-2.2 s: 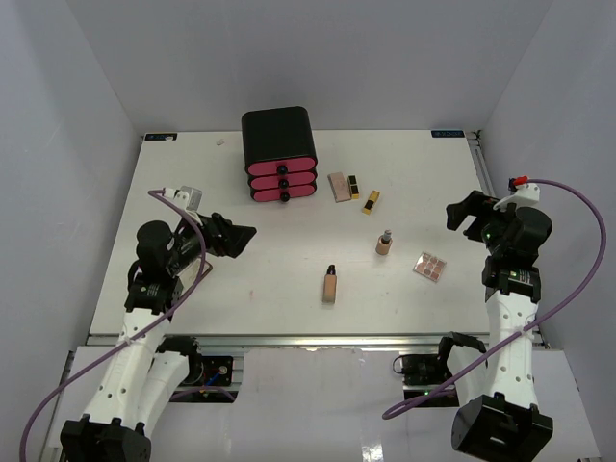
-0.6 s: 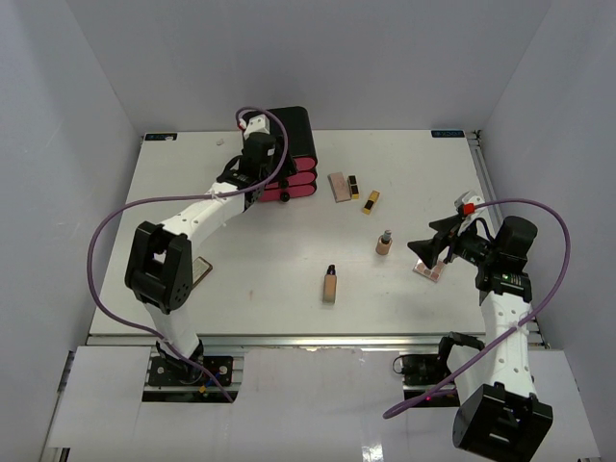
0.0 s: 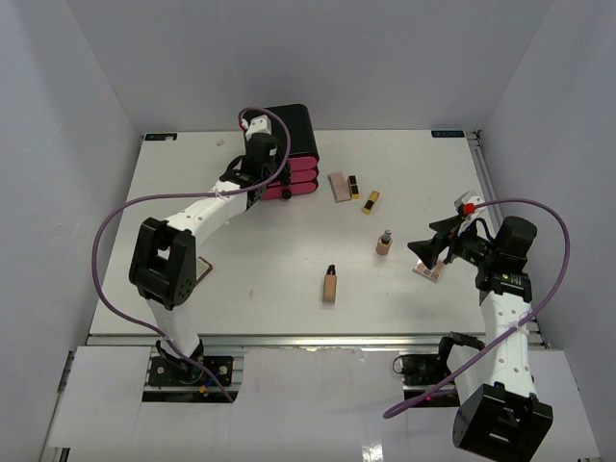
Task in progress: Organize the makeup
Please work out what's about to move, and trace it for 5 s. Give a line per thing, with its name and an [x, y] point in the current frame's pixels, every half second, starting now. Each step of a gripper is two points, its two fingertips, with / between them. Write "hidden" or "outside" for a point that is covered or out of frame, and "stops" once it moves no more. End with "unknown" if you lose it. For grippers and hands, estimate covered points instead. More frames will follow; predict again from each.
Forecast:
round foundation bottle: [384, 244] [384, 244] [384, 244] [384, 244] [384, 244] [384, 245] [384, 244] [376, 227] [363, 205] hidden hidden
robot's left gripper: [279, 168]/[288, 166] [276, 201]/[286, 198] [269, 208]/[294, 202] [265, 209]/[293, 204] [260, 215]/[287, 213] [256, 217]/[282, 215] [255, 215]/[281, 214] [257, 218]/[283, 218] [249, 222]/[274, 223] [228, 222]/[254, 222] [220, 222]/[247, 221]
robot's right gripper: [409, 242]/[429, 224] [409, 242]/[429, 224] [407, 248]/[426, 226] [398, 254]/[413, 230] [386, 253]/[402, 232] [378, 258]/[393, 237] [377, 252]/[388, 237] [376, 239]/[382, 229] [328, 175]/[332, 161] [295, 193]/[296, 180] [295, 185]/[295, 168]

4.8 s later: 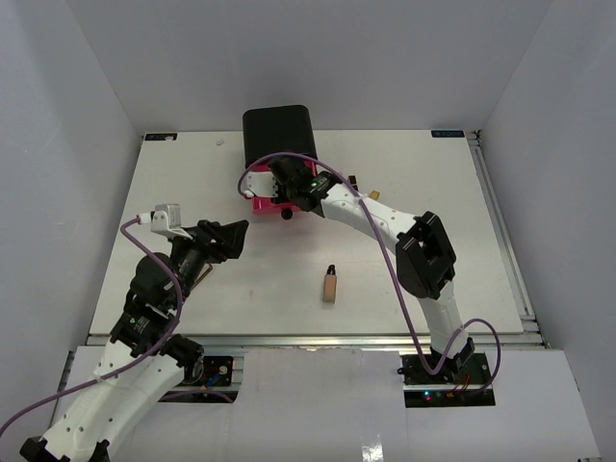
rectangular foundation bottle with black cap: [330, 285] [330, 285] [330, 285] [330, 285] [330, 285] hidden hidden hidden hidden hidden [284, 192]
robot's left gripper: [220, 221]/[247, 220] [228, 223]/[254, 224] [265, 233]/[285, 239] [312, 273]/[336, 281] [321, 283]/[339, 289] [321, 277]/[332, 282] [298, 200]/[310, 205] [293, 170]/[303, 178] [277, 168]/[284, 178] [275, 170]/[286, 183] [280, 159]/[293, 168]
robot's right gripper: [300, 187]/[300, 173] [291, 189]/[291, 165] [311, 171]/[322, 144] [390, 219]/[406, 206] [392, 215]/[406, 201] [391, 216]/[405, 202] [391, 218]/[404, 203] [389, 223]/[401, 207] [389, 223]/[401, 208] [390, 225]/[402, 210] [389, 233]/[398, 215]

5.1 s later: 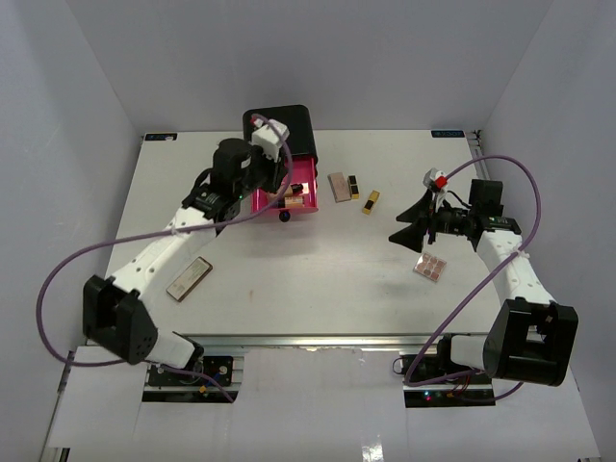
black organizer with pink drawers: [280, 159] [280, 159] [280, 159] [280, 155] [278, 143] stops
round foundation bottle: [288, 202] [288, 202] [288, 202] [288, 194] [284, 169] hidden hidden hidden hidden hidden hidden
rectangular foundation bottle with black cap: [284, 192] [284, 192] [284, 192] [283, 185] [280, 161] hidden hidden hidden hidden hidden hidden
robot's left gripper: [281, 166]/[288, 170] [291, 236]/[295, 238] [296, 247]/[302, 258] [287, 213]/[292, 226] [284, 180]/[291, 196] [275, 164]/[286, 183] [277, 163]/[300, 177] [263, 183]/[286, 180] [268, 182]/[289, 178] [271, 172]/[289, 169] [276, 175]/[285, 173]
robot's right gripper: [388, 237]/[395, 218] [385, 246]/[389, 223] stops

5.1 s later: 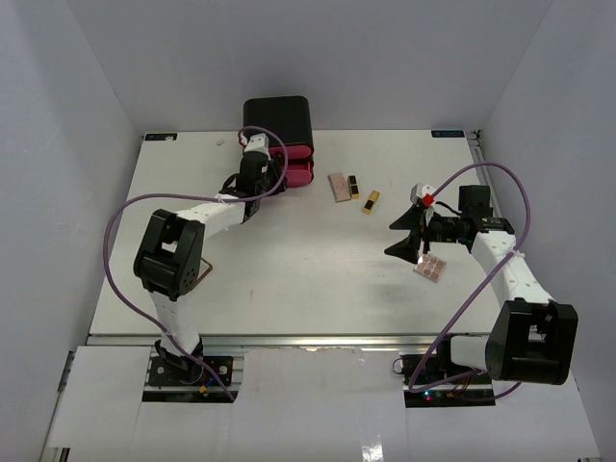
robot's left gripper: [275, 181]/[285, 179] [272, 203]/[283, 201] [266, 211]/[291, 209] [258, 219]/[283, 222] [256, 231]/[281, 234] [255, 231]/[280, 234] [254, 229]/[278, 233] [242, 220]/[269, 222] [230, 221]/[258, 221] stops
robot's right gripper: [384, 250]/[389, 227] [384, 250]/[389, 227] [386, 250]/[394, 225] [406, 264]/[424, 244] [417, 275]/[435, 255] [417, 276]/[434, 255] [413, 272]/[424, 255] [318, 211]/[322, 187] [288, 189]/[289, 166] [287, 187]/[289, 164] [287, 192]/[289, 166]

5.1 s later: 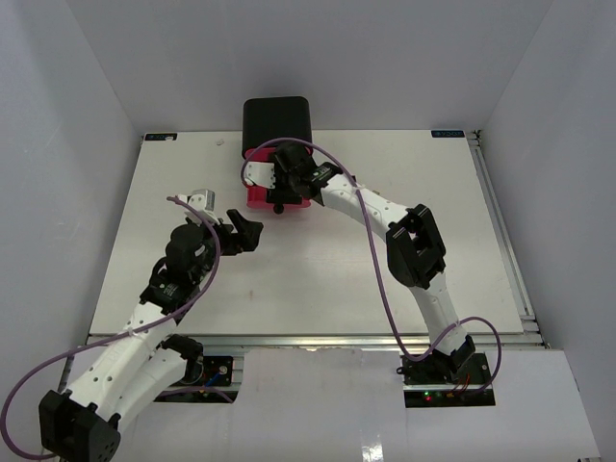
long beige makeup palette: hidden [190, 279] [190, 279] [190, 279] [190, 279] [187, 270] [185, 262] [186, 255] [187, 248] [188, 240] [188, 237]
robot's left gripper: [233, 225]/[261, 223] [231, 242]/[257, 229] [191, 267]/[195, 237] [196, 276]/[195, 246] [195, 289]/[193, 260] [190, 282]/[187, 254] [187, 273]/[186, 247] [189, 267]/[188, 248] [192, 255]/[192, 243] [190, 250]/[191, 226] [185, 247]/[189, 225]
robot's right gripper: [287, 193]/[289, 167] [291, 190]/[297, 160] [332, 245]/[337, 219] stops

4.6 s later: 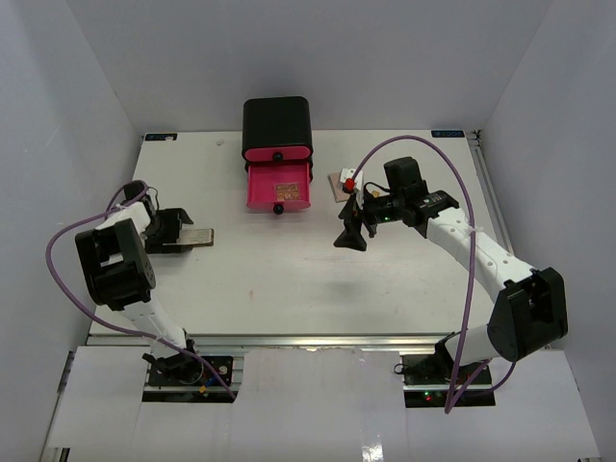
long beige makeup palette: [188, 238] [188, 236] [188, 236] [205, 231] [233, 209] [269, 186] [279, 177] stops
robot's left gripper: [189, 249]/[190, 225] [184, 247]/[190, 225] [185, 247]/[192, 229] [195, 247]/[202, 231] [220, 221]/[228, 202] [268, 192]/[276, 173] [278, 187]/[282, 168] [278, 184]/[279, 164] [279, 189]/[282, 161] [272, 190]/[279, 164] [238, 180]/[263, 173]
robot's right gripper: [333, 243]/[338, 217] [333, 243]/[338, 217] [335, 241]/[341, 214] [336, 240]/[342, 213] [338, 241]/[343, 214] [343, 236]/[350, 209] [345, 234]/[352, 208] [346, 234]/[352, 207] [347, 233]/[354, 206] [347, 238]/[352, 210] [332, 239]/[326, 216]

